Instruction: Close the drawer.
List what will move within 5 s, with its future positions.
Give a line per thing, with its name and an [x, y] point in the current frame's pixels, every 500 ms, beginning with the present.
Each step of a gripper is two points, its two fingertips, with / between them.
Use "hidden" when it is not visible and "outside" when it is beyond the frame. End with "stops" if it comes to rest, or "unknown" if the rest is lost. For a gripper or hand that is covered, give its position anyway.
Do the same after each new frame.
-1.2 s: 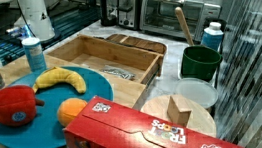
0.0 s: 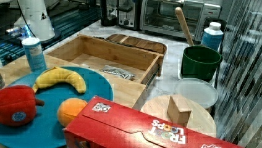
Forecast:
wooden drawer with black handle: [105, 63] [105, 63] [105, 63] [105, 63] [105, 63] [105, 63] [101, 66] [89, 75] [78, 84] hidden hidden
black robot gripper: outside outside [141, 13]/[142, 14] [137, 28]/[139, 28] [130, 38]/[132, 38] [123, 46]/[125, 46] [120, 48]/[122, 49] [112, 57]/[114, 58] [102, 66]/[105, 67] [95, 70]/[98, 71] [94, 71]/[97, 72]

